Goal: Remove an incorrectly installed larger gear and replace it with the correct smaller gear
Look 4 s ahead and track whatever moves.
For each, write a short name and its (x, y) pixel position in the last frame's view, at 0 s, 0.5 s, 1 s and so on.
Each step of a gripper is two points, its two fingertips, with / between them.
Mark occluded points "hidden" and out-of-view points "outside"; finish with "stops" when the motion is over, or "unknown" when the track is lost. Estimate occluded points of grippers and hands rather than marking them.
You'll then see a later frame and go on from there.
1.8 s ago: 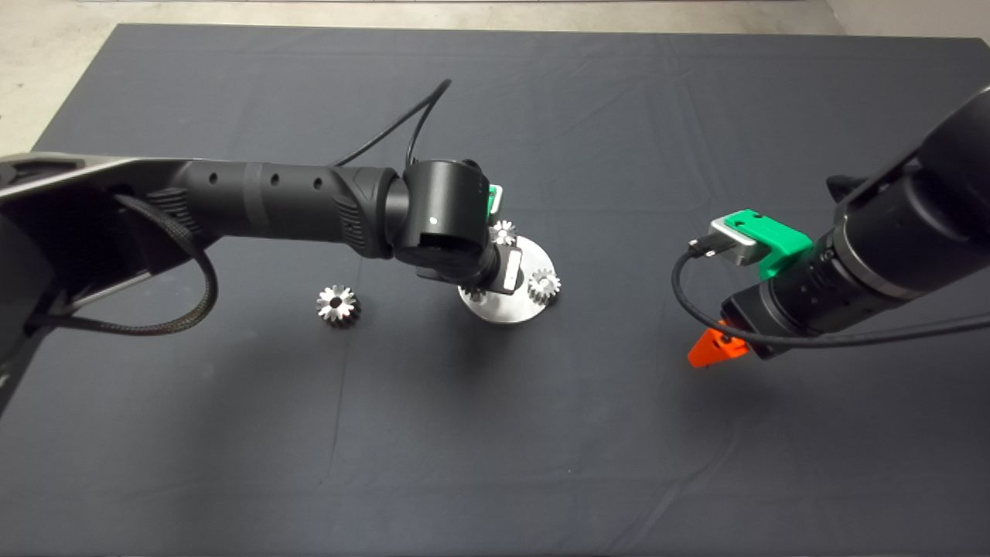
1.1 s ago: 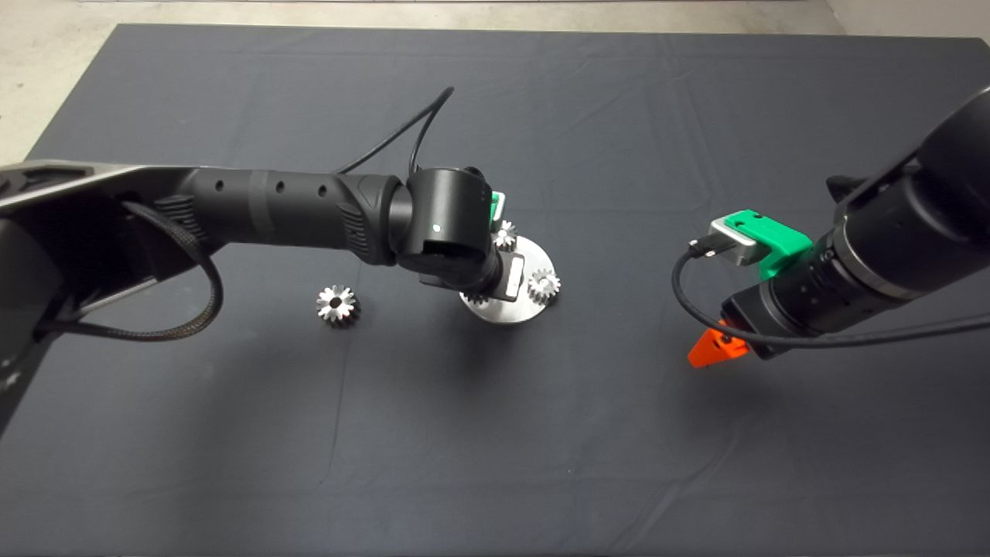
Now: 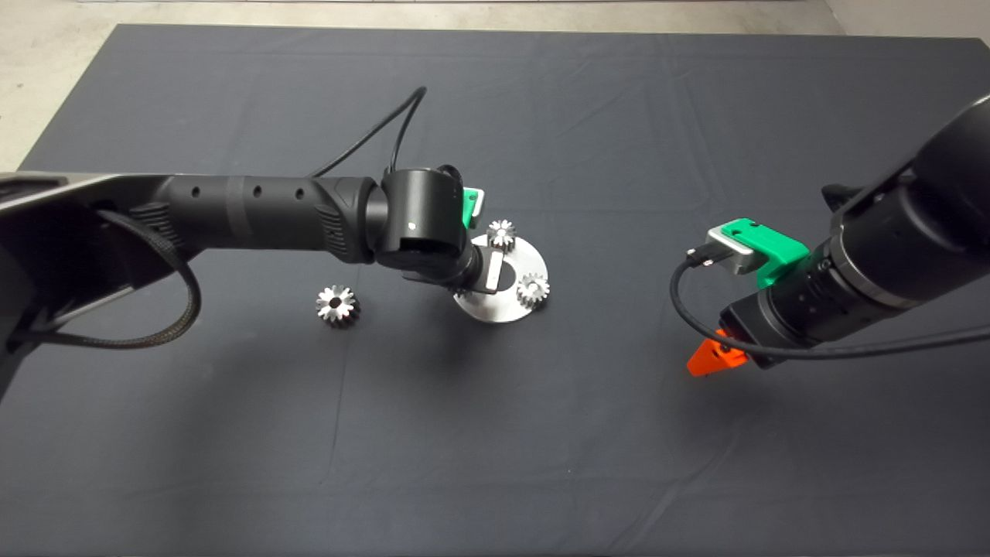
robot's left gripper: (458, 276)/(472, 278) (459, 278)/(472, 281) (458, 279)/(474, 283) (458, 284)/(480, 289) (456, 285)/(484, 292) (438, 299)/(477, 308) (367, 301)/(422, 314) (266, 342)/(332, 348) (215, 365)/(284, 368)
robot's right gripper: (704, 370)/(775, 338) (703, 371)/(775, 339) (703, 371)/(775, 339) (703, 371)/(775, 338) (703, 370)/(775, 338) (704, 370)/(776, 338) (728, 301)/(811, 264) (773, 295)/(872, 248) (817, 266)/(931, 216)

